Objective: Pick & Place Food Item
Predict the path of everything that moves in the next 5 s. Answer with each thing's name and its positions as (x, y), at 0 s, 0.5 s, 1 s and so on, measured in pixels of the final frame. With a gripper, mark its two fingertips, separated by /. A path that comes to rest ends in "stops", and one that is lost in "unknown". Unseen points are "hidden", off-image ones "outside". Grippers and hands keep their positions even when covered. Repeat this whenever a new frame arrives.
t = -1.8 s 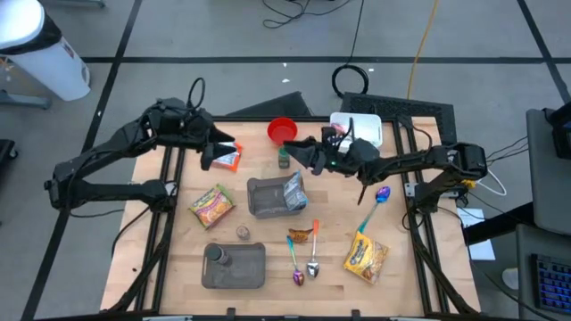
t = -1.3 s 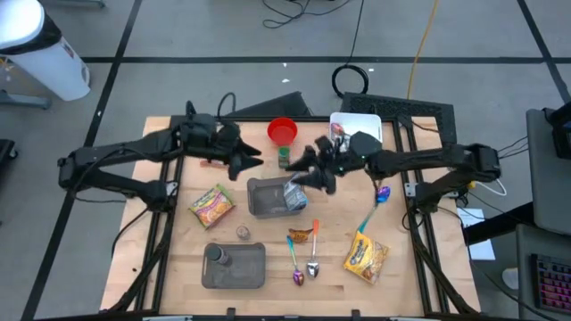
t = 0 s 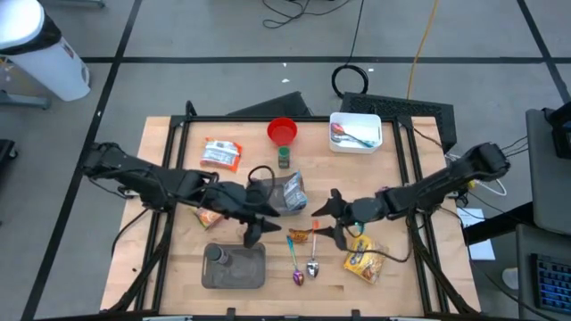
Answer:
small orange snack packet: (300, 235) (300, 235) (301, 228) (303, 214) (302, 207) (299, 202) (289, 193) (277, 183) (264, 182) (247, 195) (244, 251)
robot's left gripper: (281, 216)/(282, 228) (272, 203)/(273, 216) (272, 201)/(273, 214) (281, 187)/(281, 200) (296, 189)/(295, 203) (295, 191)/(295, 204) (295, 190)/(295, 191) (288, 178)/(288, 178) (254, 158)/(254, 158) (242, 186)/(242, 186) (244, 248)/(244, 248)
robot's right gripper: (311, 232)/(311, 217) (306, 234)/(307, 222) (305, 228)/(305, 228) (303, 208)/(303, 208) (302, 201)/(302, 201) (302, 197)/(302, 197) (301, 193)/(301, 193) (302, 176)/(301, 172) (315, 131)/(318, 121) (321, 124)/(323, 115) (321, 132)/(323, 124)

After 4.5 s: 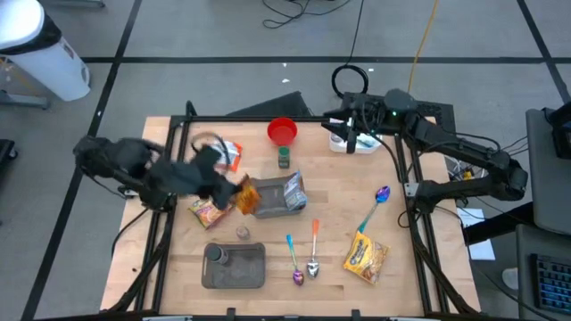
small orange snack packet: (246, 196) (242, 255) (218, 264) (213, 267) (210, 270) (209, 272) (213, 274) (216, 275) stops
robot's left gripper: (243, 190)/(243, 190) (243, 251)/(243, 251) (216, 260)/(216, 260) (188, 255)/(188, 255) (192, 269)/(192, 269) (205, 271)/(205, 271) (211, 266)/(211, 266) (216, 275)/(216, 275) stops
robot's right gripper: (321, 124)/(323, 115) (321, 133)/(323, 125) (316, 157)/(317, 151) (312, 155)/(313, 150) (310, 167)/(312, 163) (303, 173)/(305, 169) stops

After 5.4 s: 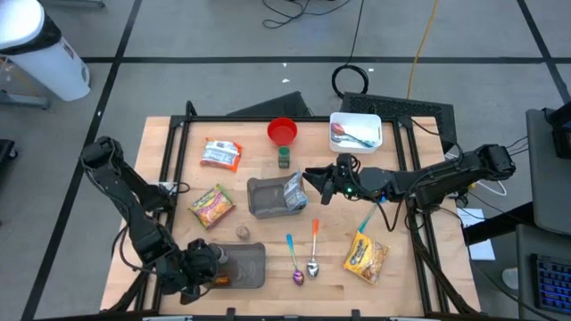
robot's left gripper: (214, 279)/(213, 285) (212, 274)/(211, 282) (208, 254)/(205, 260) (232, 195)/(233, 201) (252, 161)/(255, 165) (255, 150)/(257, 153) (256, 157)/(259, 161) (228, 148)/(230, 154) (226, 153)/(227, 160) (234, 164)/(236, 171) (240, 172)/(241, 179)
robot's right gripper: (302, 174)/(305, 170) (302, 174)/(305, 170) (302, 174)/(305, 170) (307, 178)/(310, 175) (315, 172)/(317, 169) (317, 167)/(320, 165) (314, 172)/(316, 169) (316, 144)/(315, 140) (319, 138)/(324, 134) (359, 182)/(367, 180) (365, 205)/(376, 203)

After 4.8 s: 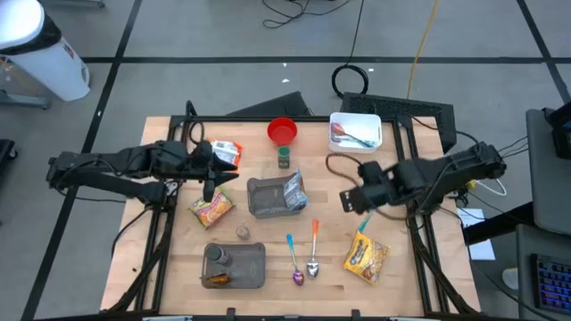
robot's left gripper: (239, 169)/(240, 176) (240, 177)/(240, 183) (237, 196)/(236, 203) (234, 204)/(232, 211) (237, 201)/(234, 208) stops
robot's right gripper: (357, 196)/(365, 194) (366, 215)/(383, 216) (358, 219)/(374, 225) (364, 211)/(380, 217) (364, 205)/(379, 211) (363, 211)/(377, 218) (362, 210)/(376, 218) (365, 215)/(377, 220) (367, 217)/(373, 219) (369, 218)/(370, 218) (367, 216)/(367, 216)

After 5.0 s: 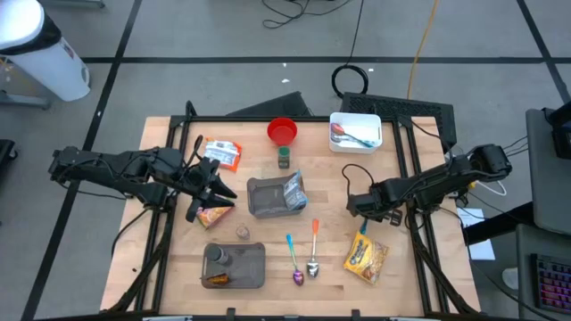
large iridescent spoon: (371, 208) (365, 203) stops
robot's right gripper: (367, 216)/(367, 216) (364, 209)/(364, 209) (364, 209)/(364, 209) (366, 211)/(366, 211) (364, 210)/(364, 210) (359, 206)/(359, 206) (359, 207)/(359, 207) (361, 209)/(361, 209) (361, 209)/(361, 209) (359, 209)/(361, 210) (355, 207)/(363, 210)

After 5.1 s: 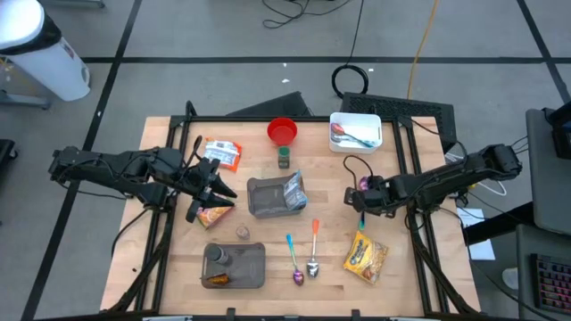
large iridescent spoon: (363, 201) (364, 201) (363, 200) (364, 199) (361, 190) (350, 169) (342, 158) (340, 162) (340, 161) (334, 161) (333, 161)
robot's left gripper: (238, 197)/(235, 205) (238, 197)/(235, 205) (240, 194)/(238, 202) (241, 191)/(239, 199) (241, 191)/(239, 199) (244, 180)/(243, 186) (284, 170)/(284, 174) (320, 196)/(320, 200) (332, 184)/(334, 189) stops
robot's right gripper: (354, 206)/(362, 208) (363, 200)/(370, 203) (362, 203)/(369, 204) (360, 203)/(366, 205) (363, 203)/(363, 203) (340, 171)/(340, 171) (337, 164)/(337, 163) (334, 168)/(334, 168) (335, 167)/(335, 167) (329, 166)/(329, 165) (328, 165)/(328, 165)

